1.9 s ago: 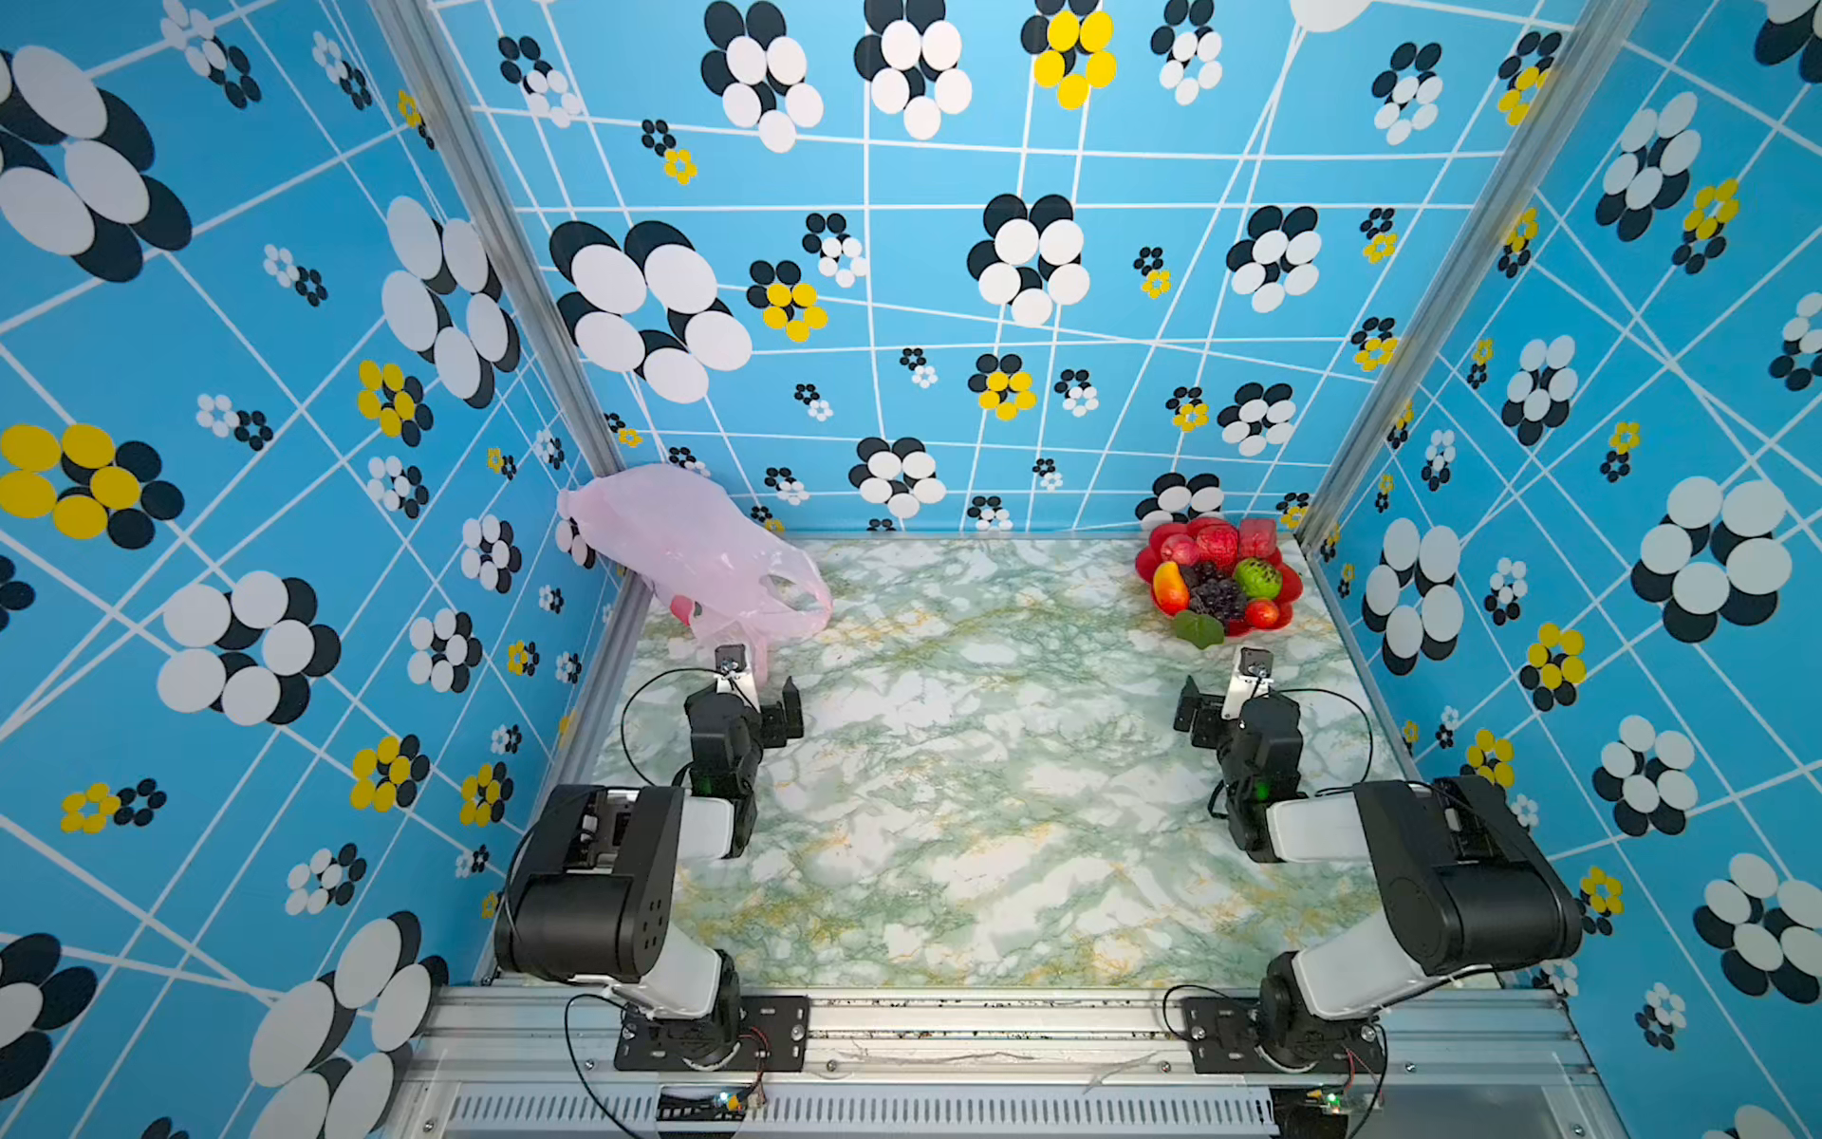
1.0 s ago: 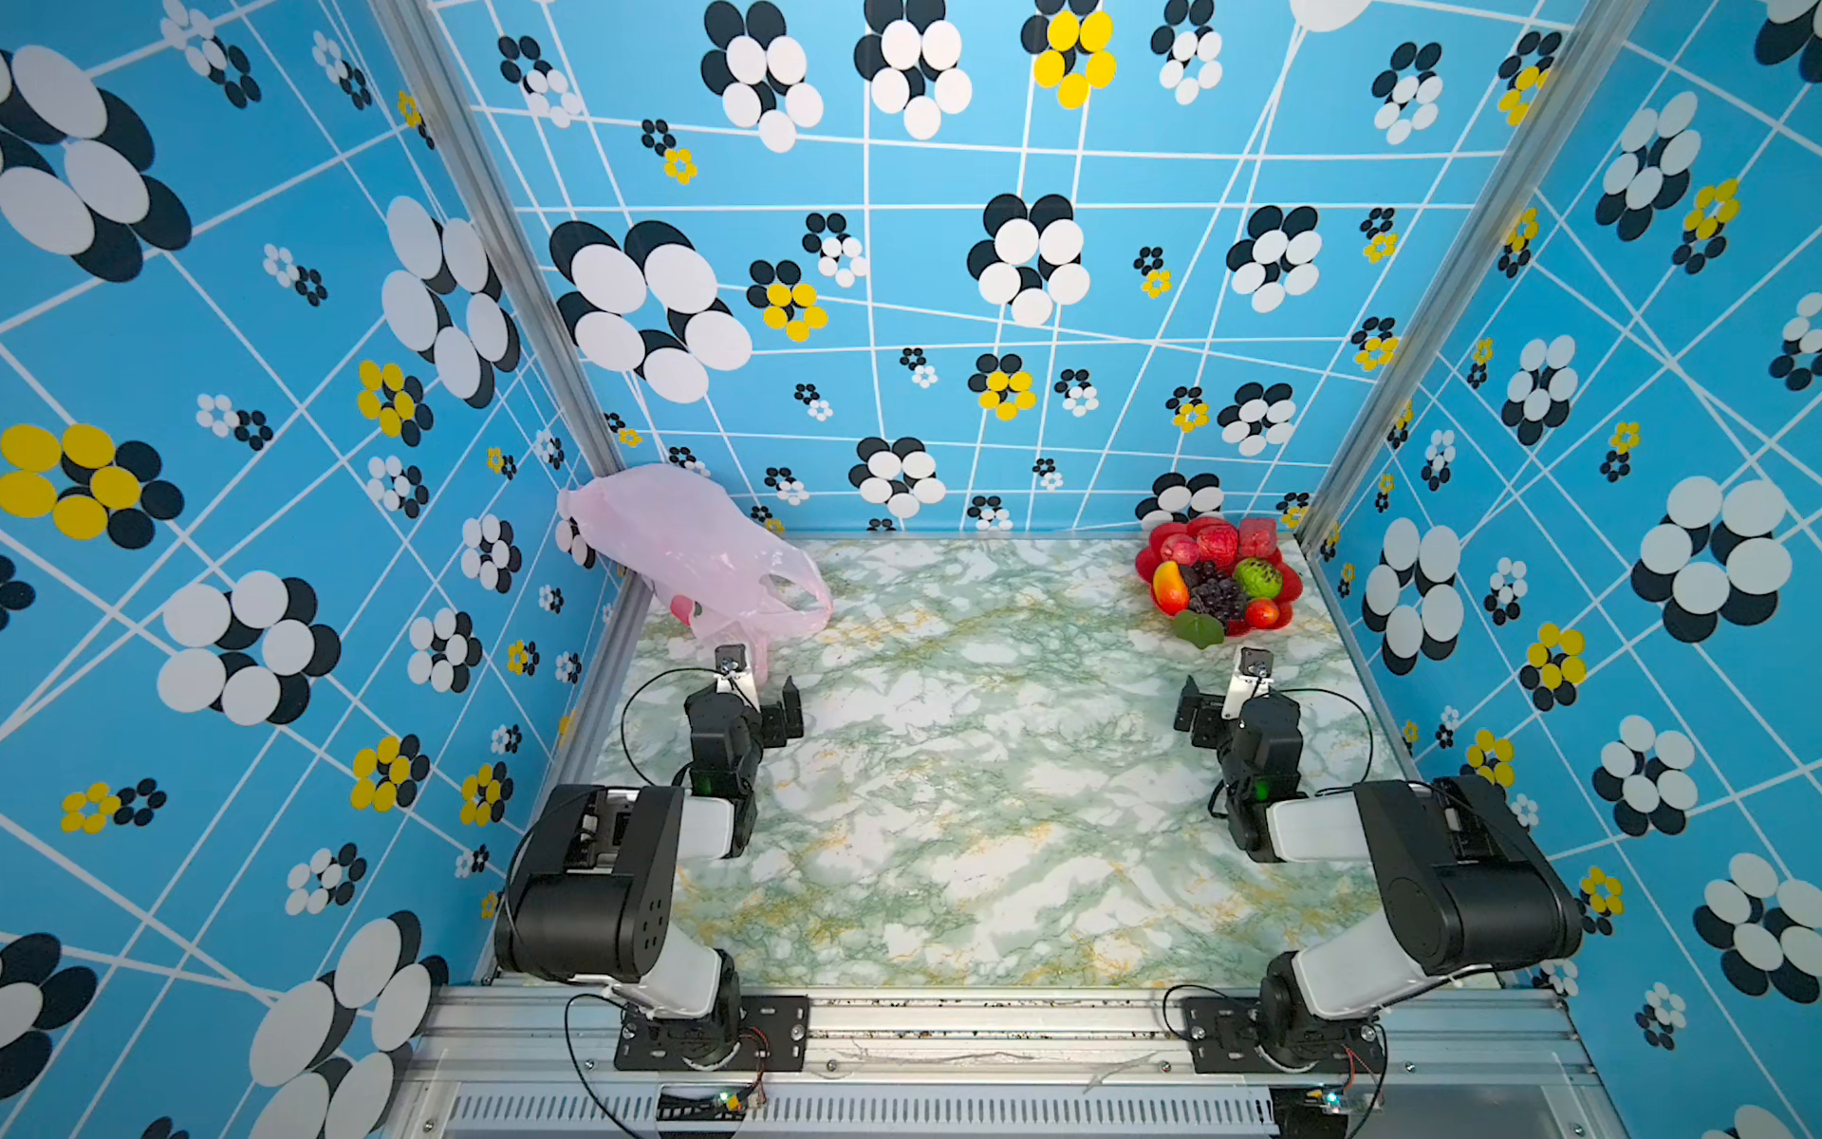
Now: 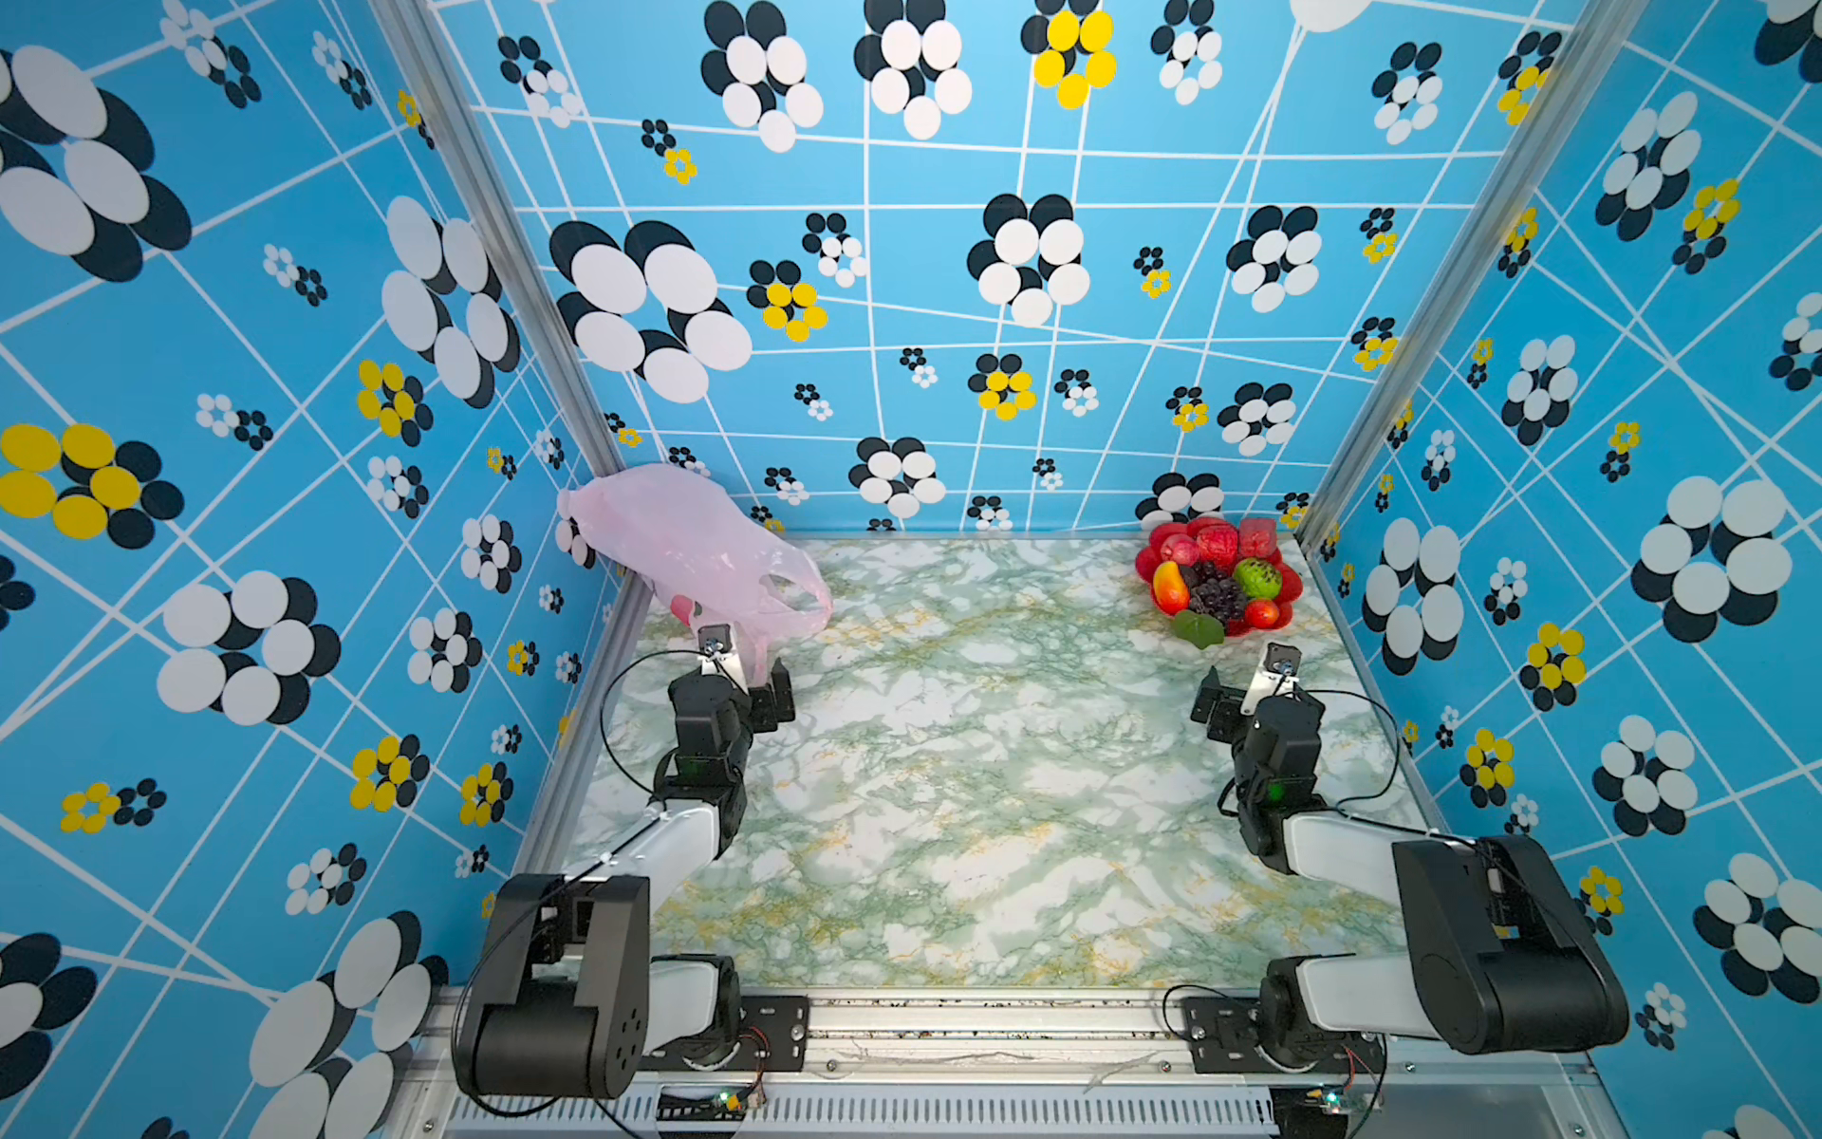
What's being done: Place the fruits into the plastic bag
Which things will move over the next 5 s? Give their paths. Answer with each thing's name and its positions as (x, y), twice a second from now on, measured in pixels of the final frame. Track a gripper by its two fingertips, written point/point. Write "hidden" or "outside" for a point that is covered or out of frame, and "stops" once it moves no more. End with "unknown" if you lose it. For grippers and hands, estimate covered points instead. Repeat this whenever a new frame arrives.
robot's left gripper: (707, 663)/(777, 659) (701, 671)/(771, 653) (753, 671)/(810, 642) (801, 681)/(846, 645) (813, 683)/(859, 659) (787, 667)/(849, 676) (806, 636)/(865, 654) (812, 649)/(870, 670) stops
robot's right gripper: (1213, 671)/(1288, 687) (1234, 648)/(1309, 673) (1224, 644)/(1295, 677) (1214, 634)/(1255, 683) (1231, 611)/(1245, 666) (1234, 621)/(1238, 673) (1238, 643)/(1243, 678) (1243, 620)/(1249, 645) (1236, 628)/(1240, 646) (1233, 625)/(1237, 639) (1228, 625)/(1229, 629)

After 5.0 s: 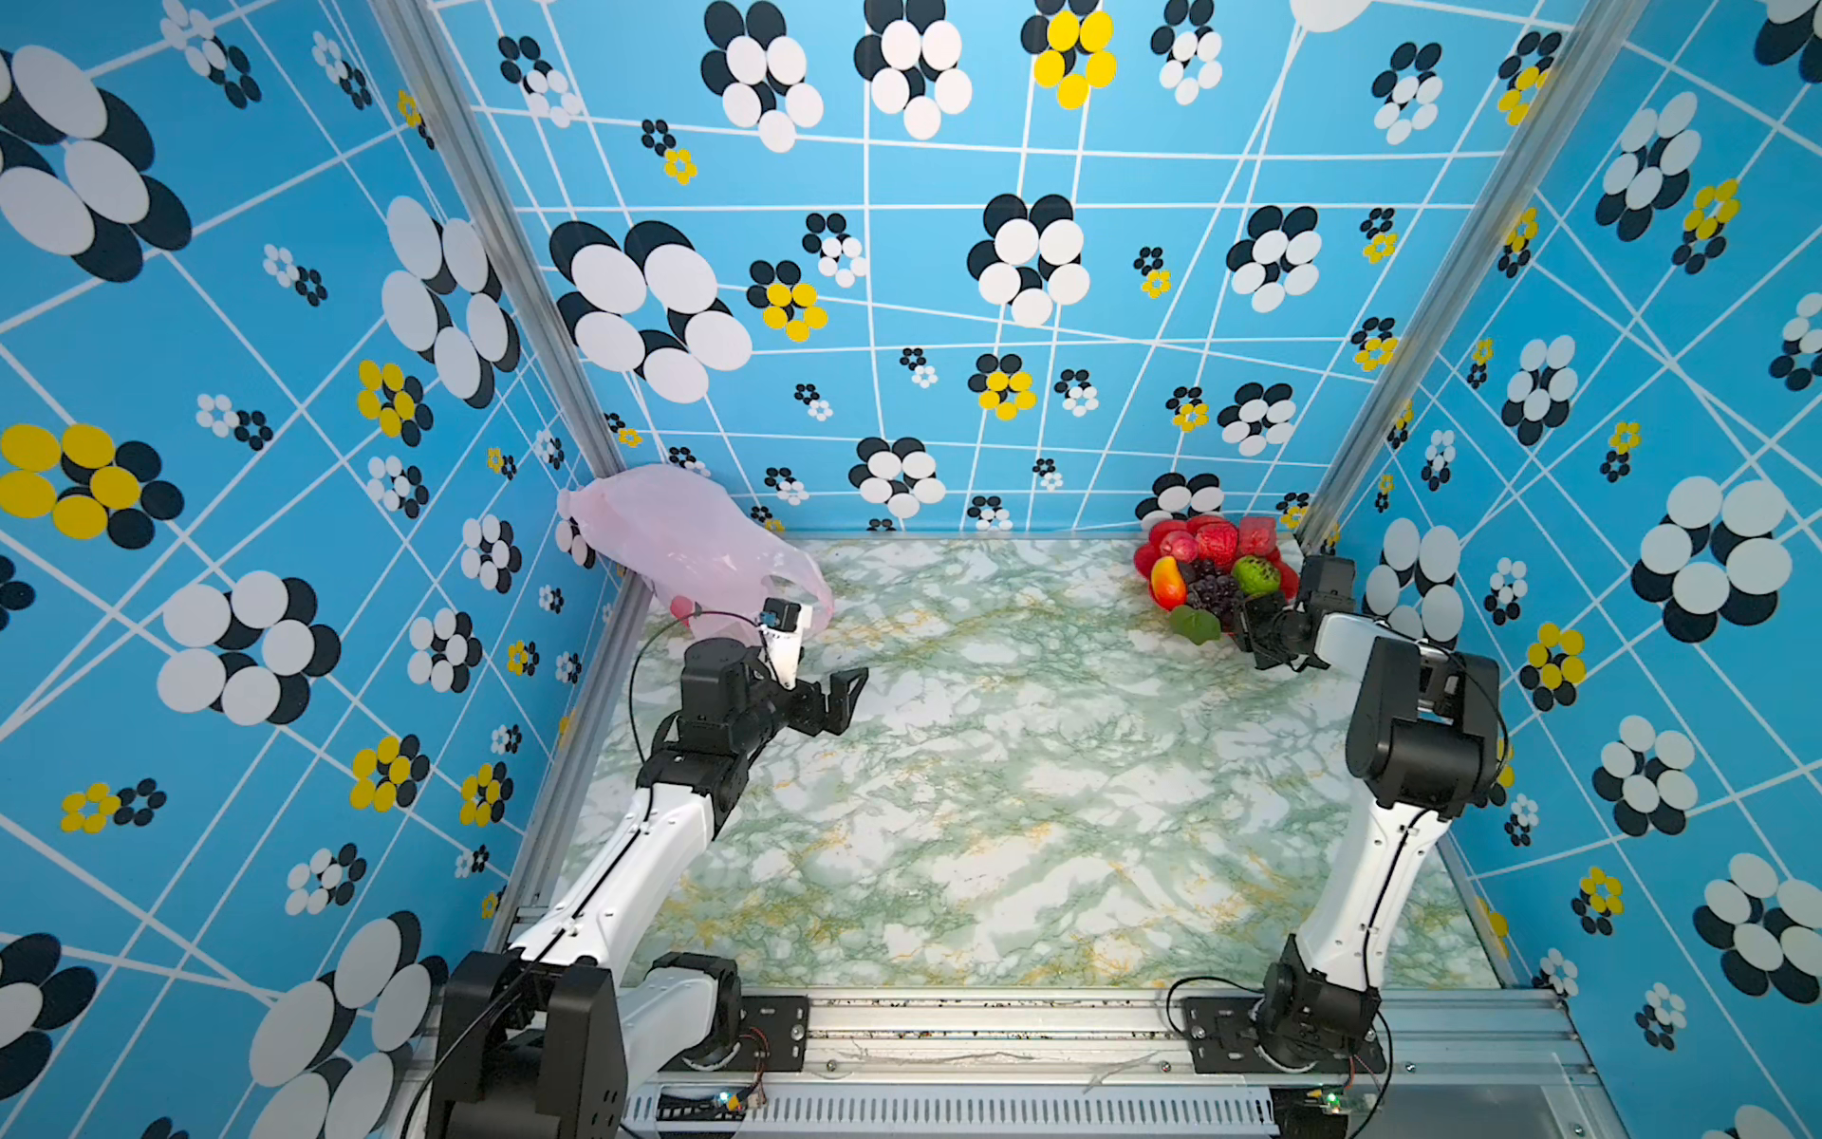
red flower-shaped plate: (1216, 575) (1216, 575) (1182, 591) (1144, 608) (1099, 626) (1065, 648) (1018, 686) (995, 723) (984, 765) (967, 794) (966, 794)
yellow-orange mango: (1167, 581) (1167, 581) (1137, 606) (1105, 631) (1069, 656) (1046, 683) (1012, 732) (997, 775) (993, 822) (979, 854) (976, 854)
dark grape bunch: (1210, 592) (1210, 592) (1182, 612) (1149, 631) (1112, 649) (1086, 670) (1045, 709) (1025, 746) (1016, 784) (1002, 812) (1000, 812)
green round fruit: (1253, 575) (1253, 575) (1219, 588) (1181, 599) (1136, 610) (1100, 626) (1052, 657) (1025, 688) (1011, 723) (990, 746) (990, 746)
red-orange fruit: (1261, 609) (1261, 609) (1231, 620) (1197, 631) (1158, 641) (1130, 657) (1086, 683) (1063, 714) (1052, 748) (1036, 769) (1037, 770)
robot's right gripper: (1228, 625)/(1229, 629) (1226, 624)/(1227, 627) (1198, 644)/(1200, 647) (1169, 659)/(1170, 662) (1137, 670)/(1138, 673) (1111, 688)/(1114, 690) (1078, 721)/(1081, 723) (1054, 752)/(1056, 754) (1054, 791)/(1056, 793) (1037, 816)/(1039, 817) (1036, 817)/(1044, 820)

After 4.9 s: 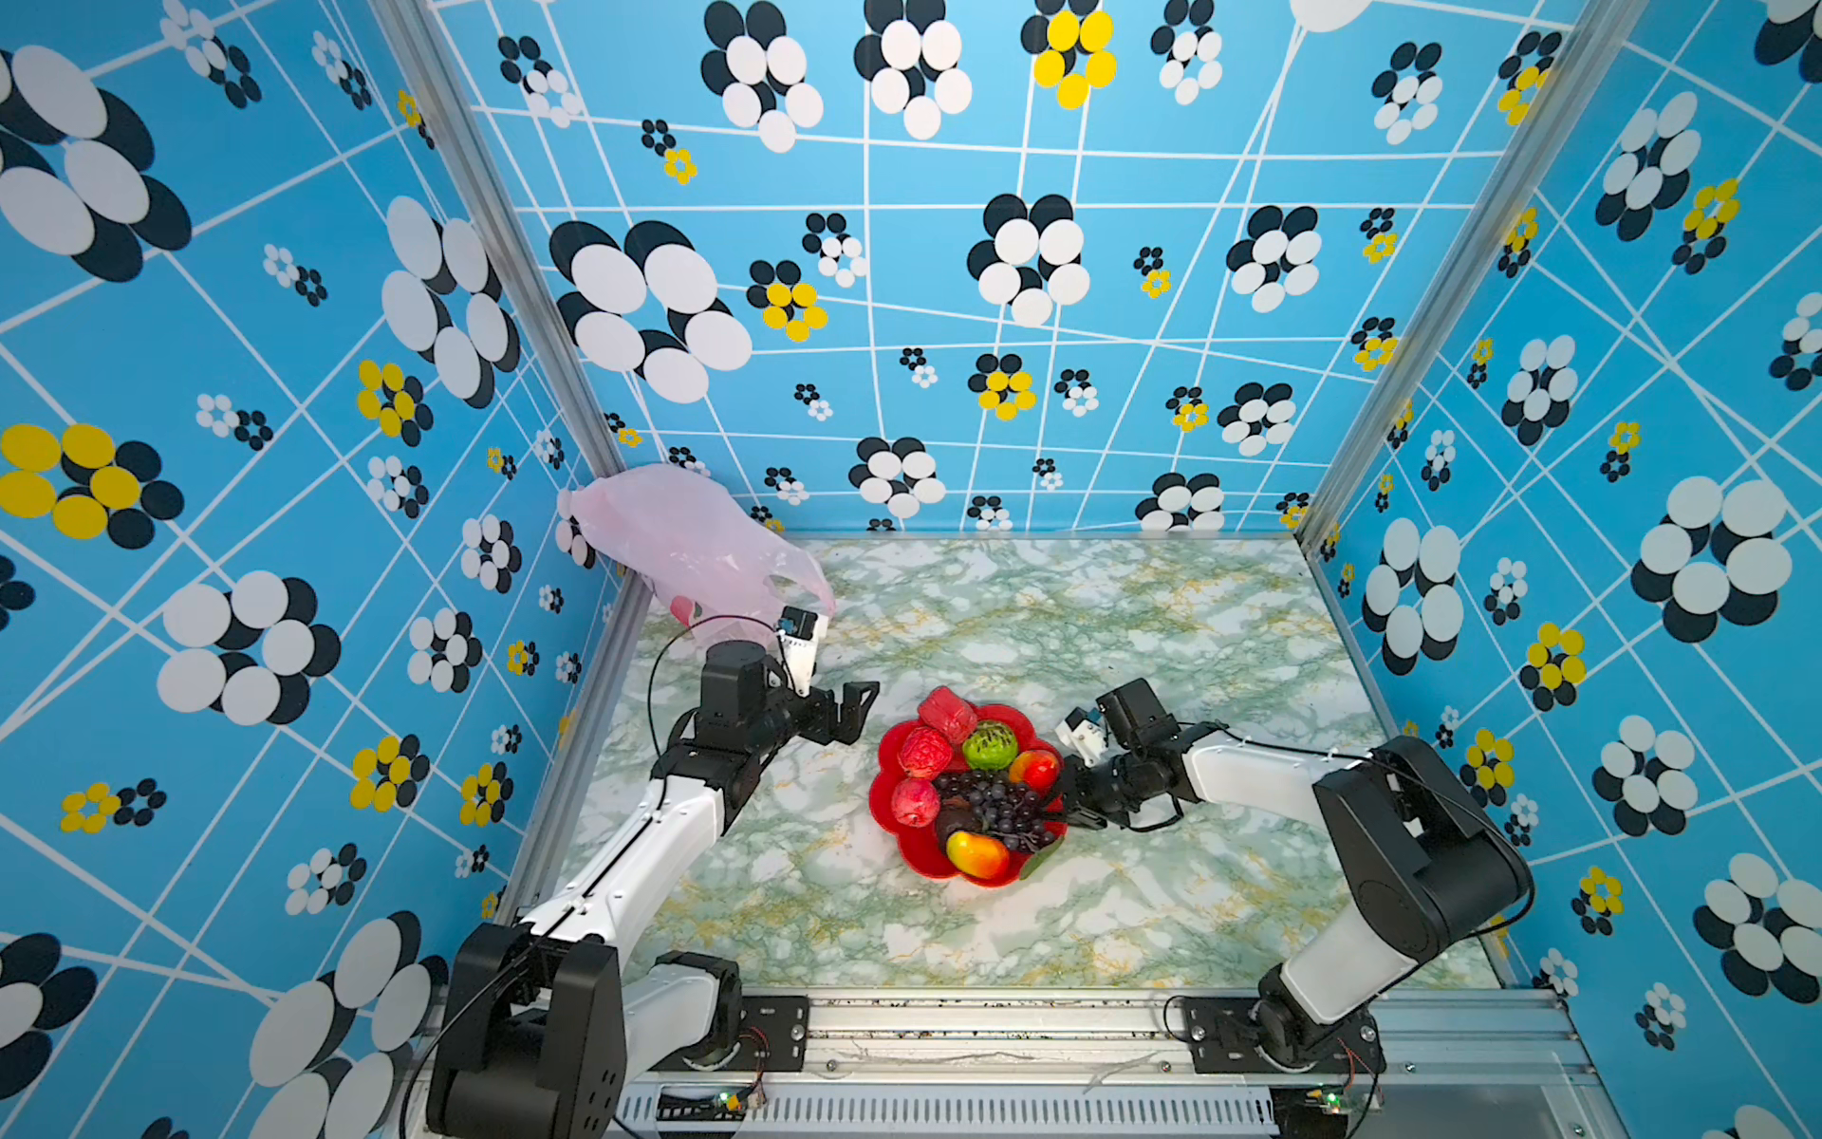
robot's left gripper: (819, 664)/(877, 685) (819, 664)/(877, 685) (821, 664)/(879, 686) (817, 662)/(876, 683) (804, 648)/(868, 671) (745, 639)/(811, 622) (706, 682)/(751, 632) (779, 620)/(840, 601) (804, 609)/(863, 597) (805, 588)/(862, 583) (841, 591)/(855, 591)
robot's right gripper: (1036, 816)/(1043, 818) (1044, 818)/(1053, 822) (1058, 821)/(1069, 825) (1084, 772)/(1096, 774) (1105, 688)/(1126, 691) (1078, 659)/(1112, 666) (1040, 660)/(1072, 667) (1028, 660)/(1059, 667) (1010, 663)/(1042, 672) (999, 643)/(1031, 653) (990, 639)/(1023, 654)

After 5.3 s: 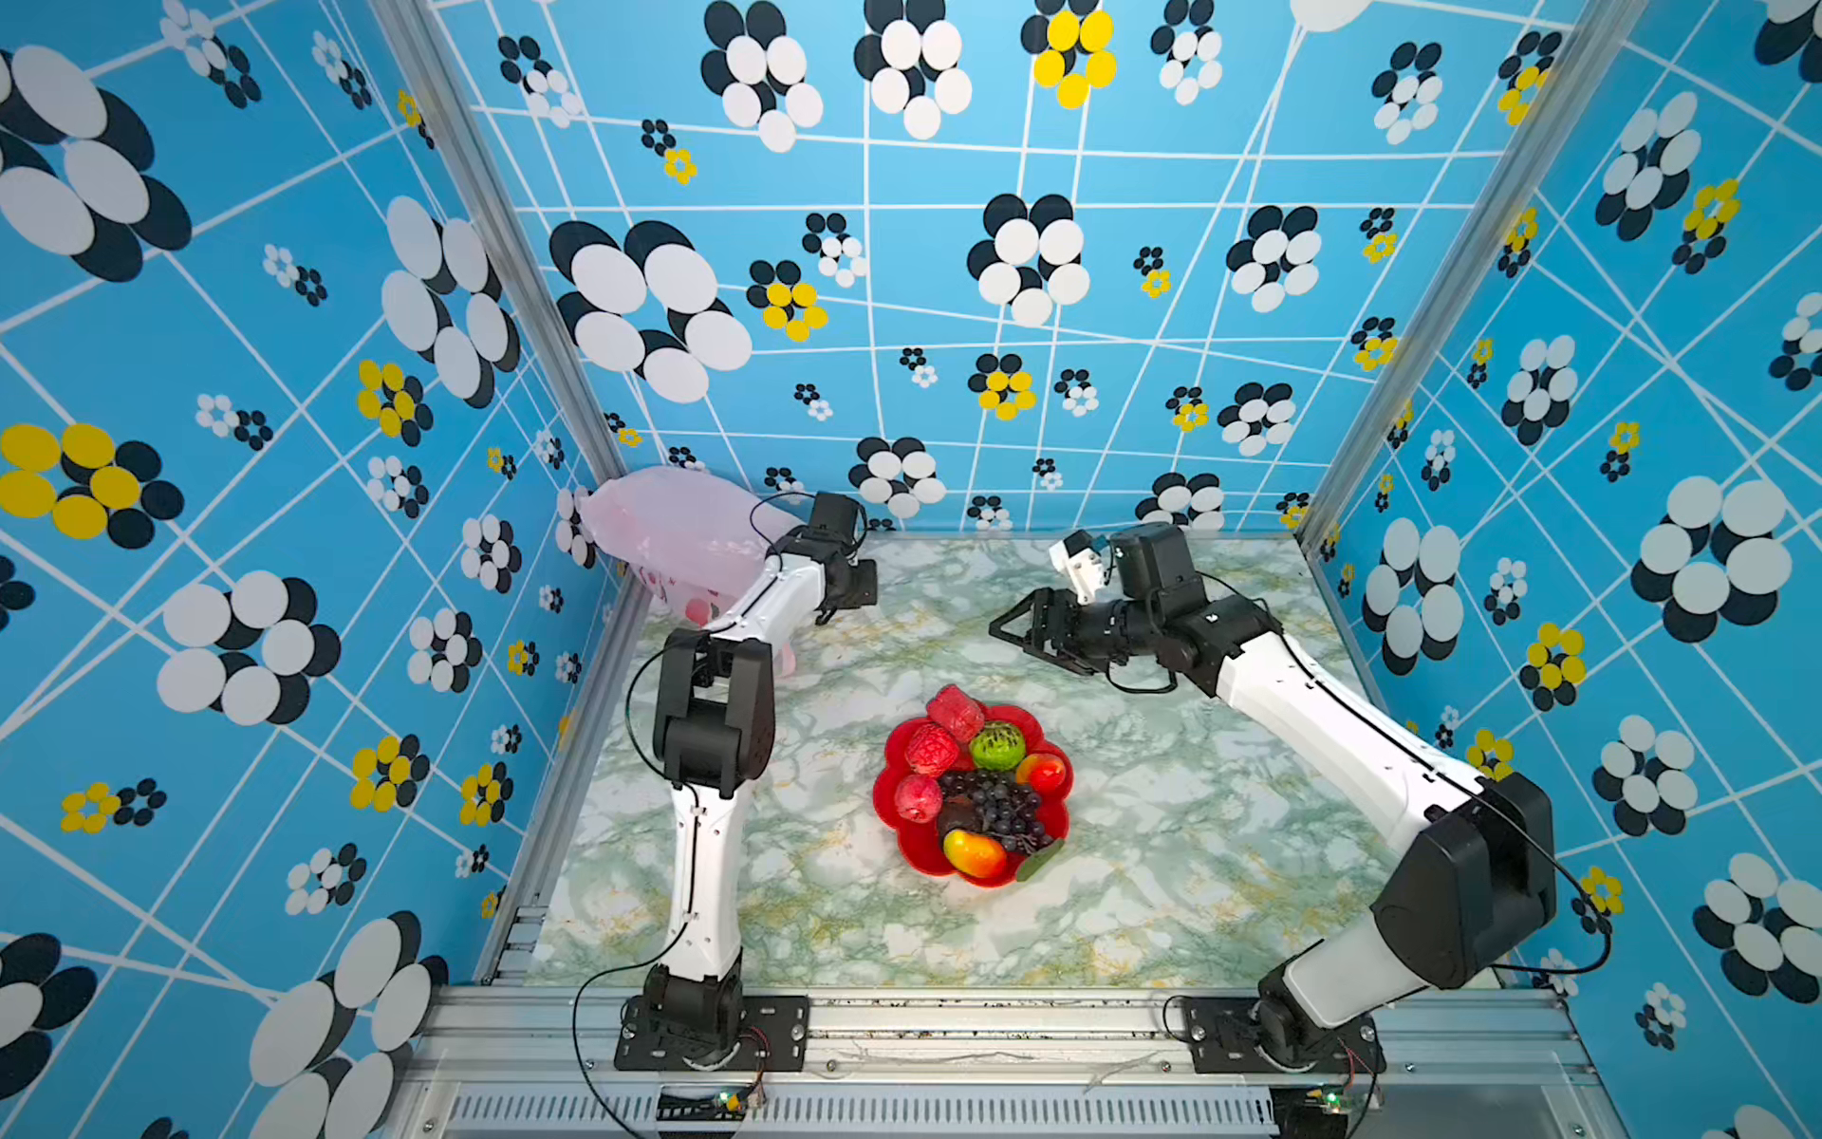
pink plastic bag: (706, 552) (843, 541) (942, 558) (942, 569) (961, 579) (949, 581) (947, 525) (968, 342) (935, 499) (942, 524) (916, 586)
robot's left gripper: (851, 592)/(851, 592) (865, 414)/(866, 413) (897, 448)/(897, 448) (905, 456)/(905, 455) (880, 505)/(883, 499) (866, 563)/(872, 537) (860, 490)/(860, 490) (954, 382)/(954, 382) (907, 656)/(907, 656) (902, 539)/(902, 539) (886, 576)/(886, 576)
robot's right gripper: (990, 632)/(1022, 648) (1010, 616)/(1044, 630) (1028, 613)/(1081, 613) (1055, 644)/(1089, 644) (1077, 599)/(1078, 599) (1031, 602)/(1033, 602) (1035, 523)/(1037, 523) (1151, 301)/(1154, 300) (1039, 640)/(1041, 639) (1044, 518)/(1046, 518) (1020, 537)/(1021, 537)

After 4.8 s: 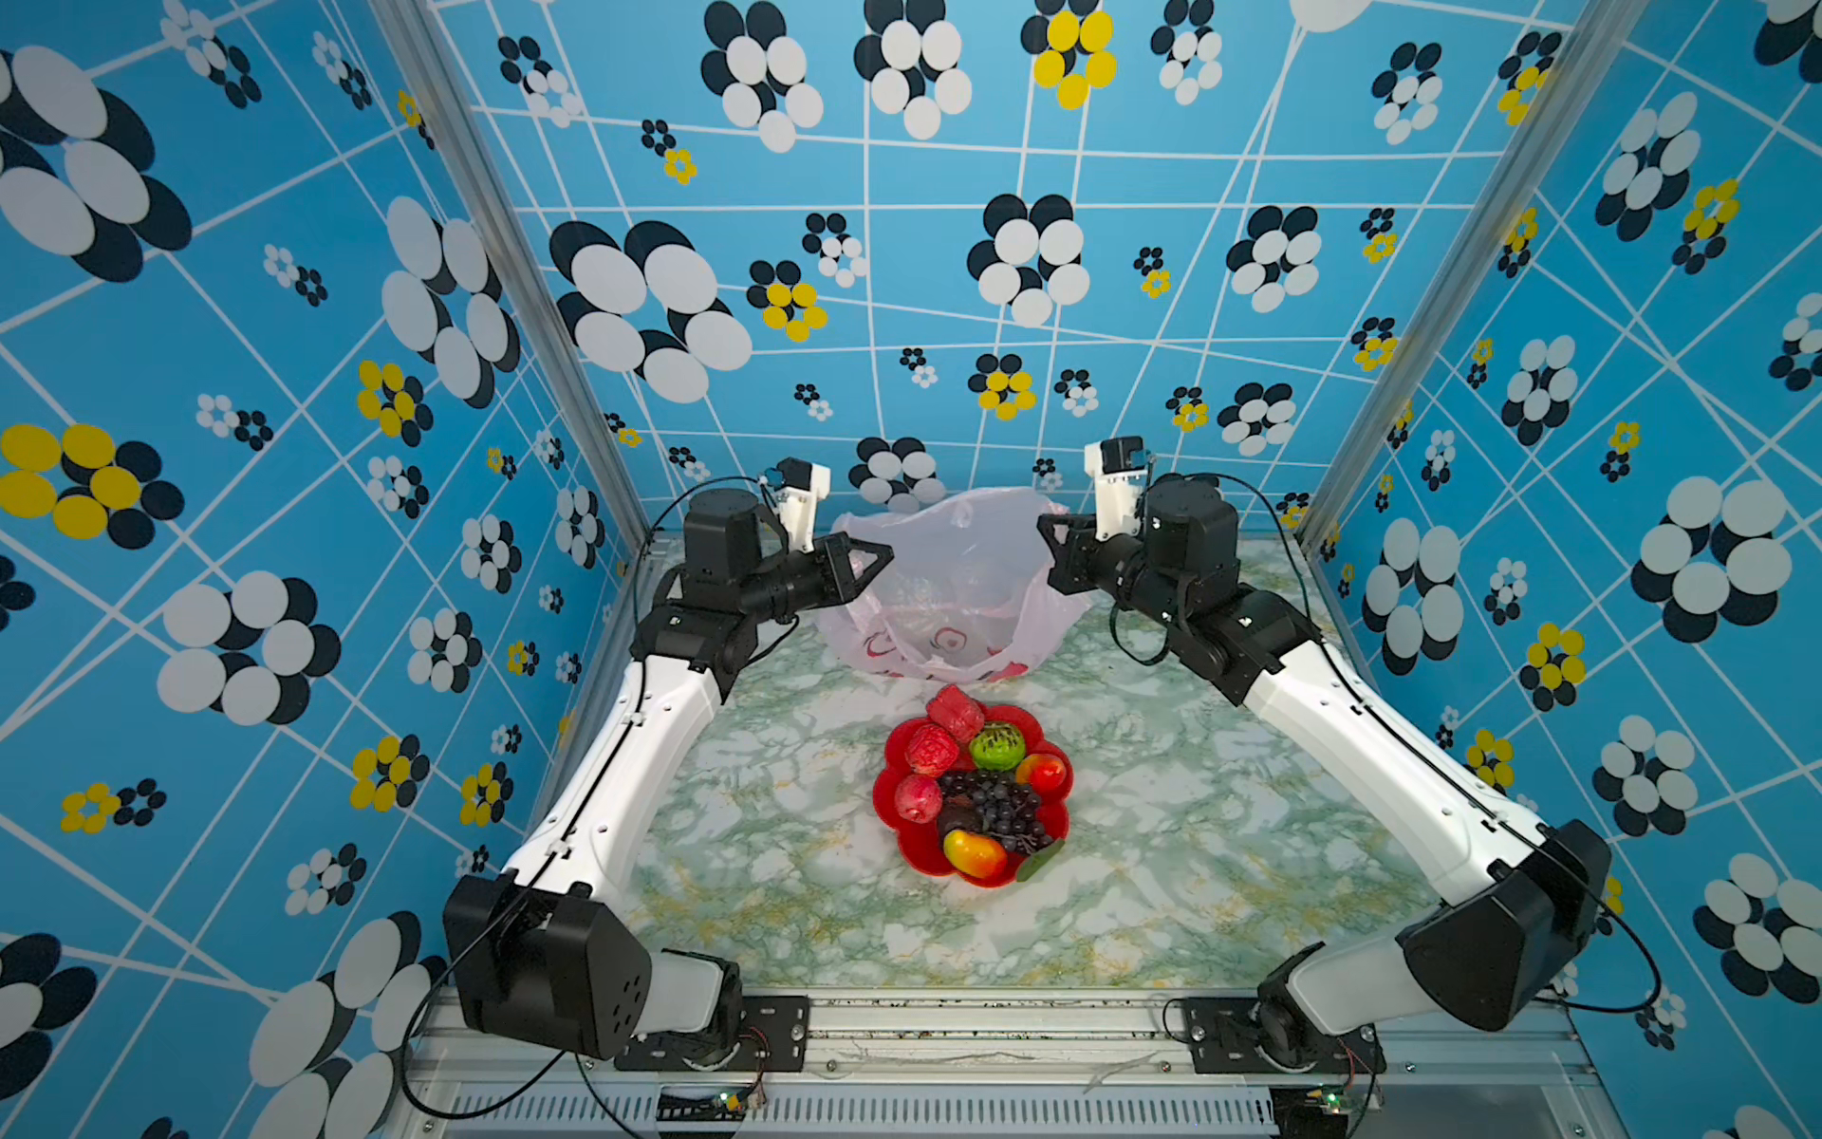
pink plastic bag: (945, 584) (873, 588) (854, 588) (855, 585) (871, 582) (888, 581) stops
robot's left gripper: (893, 553)/(893, 553) (827, 581)/(827, 581) (834, 659)/(835, 659) (843, 663)/(844, 663) (873, 664)/(873, 664) (912, 669)/(912, 669) stops
robot's right gripper: (1039, 523)/(1041, 522) (977, 522)/(978, 522) (957, 529)/(958, 529) (988, 586)/(990, 586) (986, 583)/(1029, 589) (1028, 539)/(1083, 546) (1092, 589)/(1156, 597) (1049, 716)/(1117, 708) (998, 785)/(1060, 763) (970, 808)/(1023, 787) (951, 847)/(990, 823)

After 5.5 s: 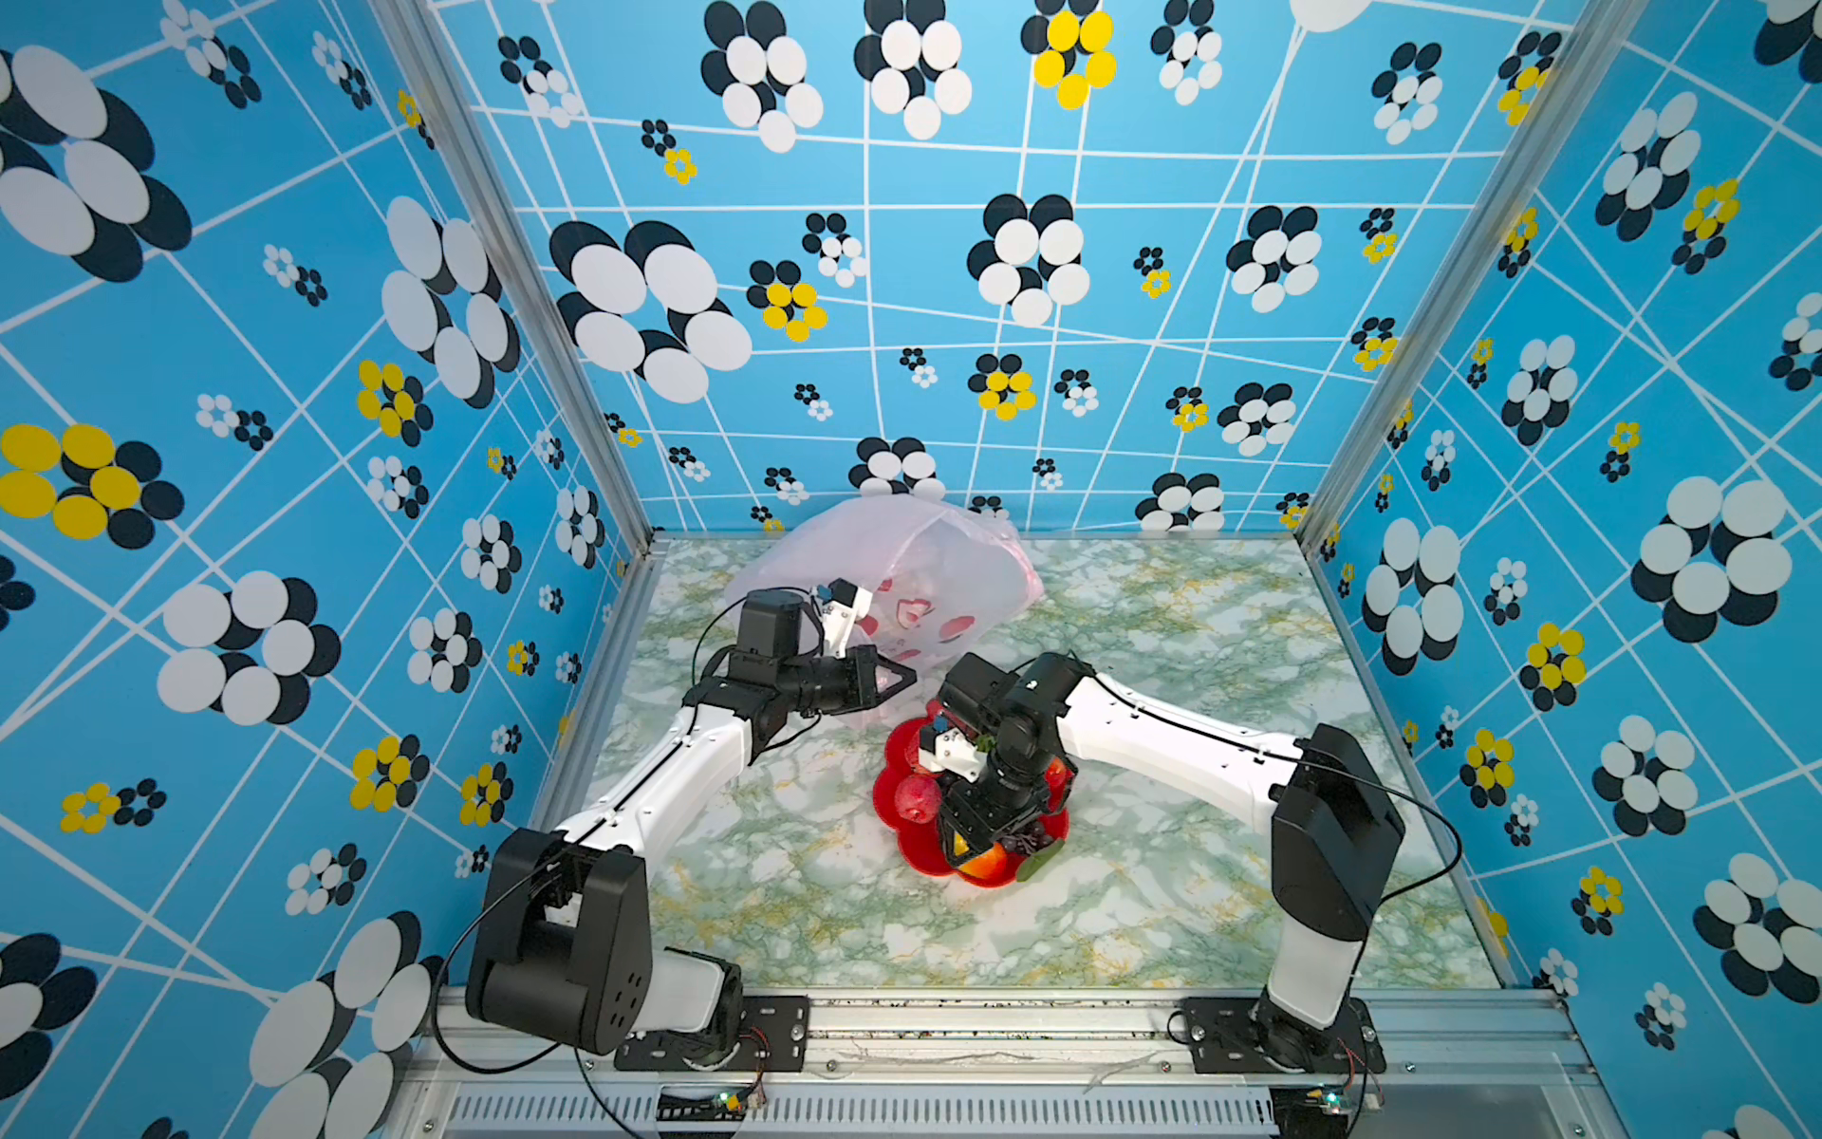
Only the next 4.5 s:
yellow-orange mango: (974, 851) (974, 851) (974, 851) (972, 851) (971, 848) (967, 840) (967, 829) (969, 795) (973, 747) (979, 692)
robot's right gripper: (953, 863)/(989, 838) (960, 869)/(996, 843) (964, 870)/(1000, 843) (965, 874)/(1002, 846) (964, 874)/(997, 849) (967, 871)/(993, 851) (966, 860)/(990, 842) (965, 823)/(988, 814) (961, 776)/(983, 774) (960, 701)/(983, 707)

